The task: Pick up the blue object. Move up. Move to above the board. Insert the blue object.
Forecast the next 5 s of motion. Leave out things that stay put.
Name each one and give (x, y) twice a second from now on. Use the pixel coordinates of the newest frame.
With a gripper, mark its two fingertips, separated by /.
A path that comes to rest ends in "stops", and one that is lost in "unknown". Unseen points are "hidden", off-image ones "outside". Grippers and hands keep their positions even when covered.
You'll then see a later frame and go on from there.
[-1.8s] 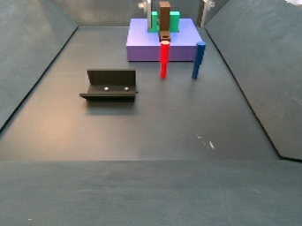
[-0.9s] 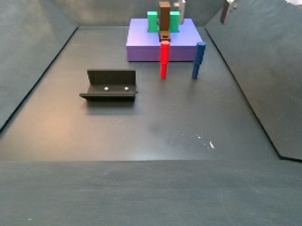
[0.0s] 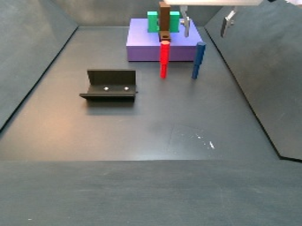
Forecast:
blue peg: (198, 59) (198, 59) (198, 59) (198, 59) (203, 60) (205, 59) (204, 55) (204, 53) (207, 42) (216, 8) hidden
gripper: (186, 34)/(220, 35) (187, 41)/(220, 40) (189, 49)/(221, 47) (189, 52)/(221, 51) (189, 56)/(220, 55) (196, 54)/(210, 54) (195, 50)/(210, 50) (196, 48)/(210, 48) (198, 37)/(212, 37) outside outside

